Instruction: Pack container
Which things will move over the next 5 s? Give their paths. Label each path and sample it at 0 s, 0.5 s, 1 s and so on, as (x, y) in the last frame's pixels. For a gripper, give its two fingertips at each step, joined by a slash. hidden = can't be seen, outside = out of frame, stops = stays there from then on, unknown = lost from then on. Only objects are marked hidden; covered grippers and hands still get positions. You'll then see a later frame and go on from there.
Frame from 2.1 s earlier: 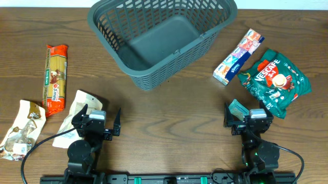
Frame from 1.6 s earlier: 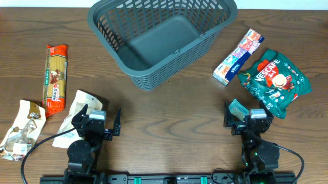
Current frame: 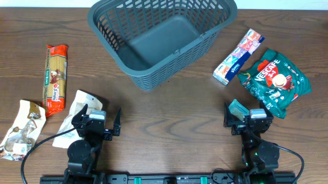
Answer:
grey plastic basket: (161, 39) (161, 39) (161, 39) (161, 39) (161, 39) (161, 39) (163, 38) (166, 37) (171, 36) (178, 36) (179, 36)
robot's left gripper: (90, 105)/(117, 109) (90, 103)/(118, 107) (84, 98)/(114, 101) (85, 78)/(116, 82) (104, 85)/(116, 85) (134, 85)/(140, 86) (140, 81)/(146, 82) (134, 75)/(141, 76) (127, 70)/(133, 71) (119, 65)/(125, 65) (112, 65)/(124, 66)
robot's right gripper: (228, 104)/(256, 101) (224, 104)/(250, 103) (231, 83)/(260, 83) (233, 23)/(257, 17) (236, 4)/(236, 4) (226, 11)/(226, 11) (216, 20)/(216, 20) (210, 32)/(210, 32) (203, 41)/(203, 41) (205, 47)/(205, 47) (200, 32)/(208, 28)

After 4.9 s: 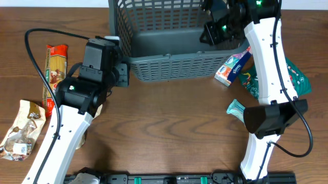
grey plastic basket: (179, 36) (179, 36) (179, 36) (179, 36) (178, 36) (177, 36) (171, 36) (165, 36) (158, 36) stops
robot's left gripper: (115, 65)/(126, 66) (99, 70)/(115, 71) (92, 79)/(109, 80) (92, 80)/(109, 81) (92, 80)/(109, 81) (92, 80)/(109, 81) (92, 80)/(109, 81) (92, 80)/(109, 81) (88, 81)/(112, 82) (70, 98)/(96, 92) (65, 101)/(91, 93)
robot's right gripper: (203, 39)/(205, 38) (218, 3)/outside (299, 3)/(299, 3) (264, 21)/(264, 21) (251, 28)/(251, 28) (246, 33)/(246, 33) (231, 34)/(231, 34) (227, 34)/(242, 30) (241, 15)/(270, 16) (274, 8)/(307, 23) (247, 28)/(269, 43)

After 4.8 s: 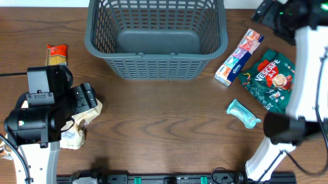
Kleenex tissue multipack: (239, 57) (239, 57) (239, 57) (238, 56) (254, 34) (218, 19) (177, 17) (165, 35) (162, 49) stops
robot's right gripper: (255, 19)/(281, 35) (238, 41)/(258, 54) (231, 55)/(246, 64) (237, 57)/(239, 58) (255, 19)/(258, 20) (212, 2)/outside (174, 12)/(175, 8) (166, 43)/(167, 39) (161, 39)/(170, 17) outside/(309, 2) (323, 44)/outside

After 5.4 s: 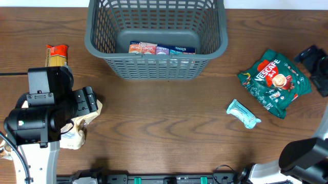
green Nescafe bag: (275, 83) (275, 83) (274, 80) (272, 68) (261, 75) (266, 24) (230, 18) (184, 23) (167, 33) (169, 38) (169, 38)
robot's right gripper: (297, 64)/(316, 87) (276, 82)/(291, 102) (271, 84)/(286, 101) (273, 83)/(274, 84) (267, 86)/(268, 87) (288, 25)/(291, 25) outside (182, 9)/(183, 7) (175, 37)/(176, 35) (170, 29)/(177, 19) outside

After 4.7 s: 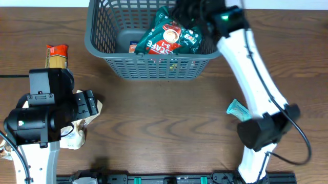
small teal packet: (243, 113) (243, 113) (243, 113) (243, 113) (243, 113) (243, 113) (243, 113) (243, 113) (253, 74) (214, 31) (173, 16)
robot's right gripper: (172, 6)/outside (288, 18)/(308, 25) (259, 76)/(277, 78) (252, 117)/(271, 116) (241, 119)/(265, 111) (241, 115)/(264, 107) (233, 120)/(254, 113) (239, 117)/(242, 116) (248, 83)/(248, 83) outside (165, 13)/(165, 12)

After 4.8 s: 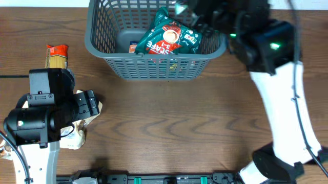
small teal packet: (182, 7) (160, 28) (142, 45) (136, 51) (128, 60) stops
robot's left gripper: (68, 107)/(95, 101) (69, 108)/(95, 102) (69, 108)/(95, 102) (69, 108)/(95, 102) (68, 108)/(94, 102) (51, 121)/(83, 112) (41, 146)/(77, 134) (46, 140)/(80, 131) (56, 126)/(85, 118) (64, 124)/(91, 121) (69, 123)/(93, 121)
robot's right gripper: (185, 2)/(185, 1) (149, 31)/(149, 31) (150, 44)/(150, 41) (149, 47)/(153, 30) (149, 18)/outside (294, 2)/outside (269, 27)/(301, 35) (252, 44)/(280, 51) (252, 39)/(280, 46) (251, 39)/(279, 44) (252, 38)/(280, 42)

